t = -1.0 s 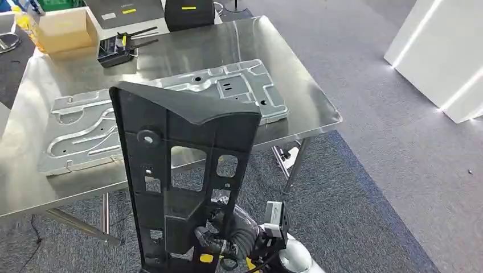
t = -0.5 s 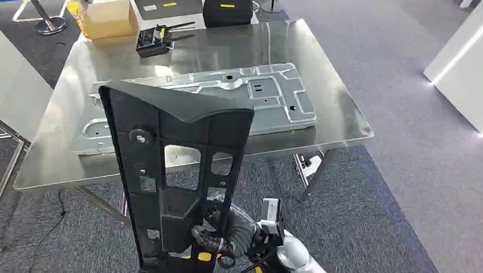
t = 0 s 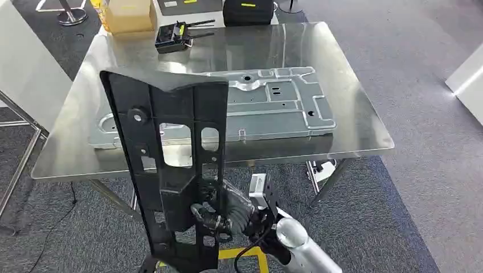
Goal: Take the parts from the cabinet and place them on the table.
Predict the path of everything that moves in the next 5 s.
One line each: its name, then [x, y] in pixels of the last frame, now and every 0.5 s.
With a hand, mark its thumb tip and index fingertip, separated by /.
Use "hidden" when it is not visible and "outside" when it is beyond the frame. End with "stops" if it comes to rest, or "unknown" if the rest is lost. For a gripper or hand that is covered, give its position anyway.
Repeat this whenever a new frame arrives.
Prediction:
black plastic license plate holder: [173, 173] [197, 113] [222, 53] [245, 11] [233, 41] [219, 57] [216, 71] [216, 77] [215, 82] [214, 87] [218, 112]
right robot hand: [194, 207]/[206, 190] [213, 137]/[224, 122] [231, 67]/[242, 55] [243, 15]/[252, 2] [223, 50]/[227, 35] [211, 73]/[213, 60] [207, 87]/[208, 75] [206, 94]/[207, 80] [205, 98]/[206, 85] [205, 102]/[204, 90] [208, 122]/[207, 111]

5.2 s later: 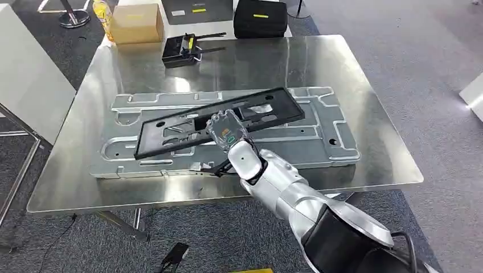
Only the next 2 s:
black plastic license plate holder: [220, 123] [224, 144] [225, 143] [222, 135] [229, 127]
right robot hand: [210, 131]/[209, 120] [206, 144]/[200, 130] [210, 146]/[205, 130] stops

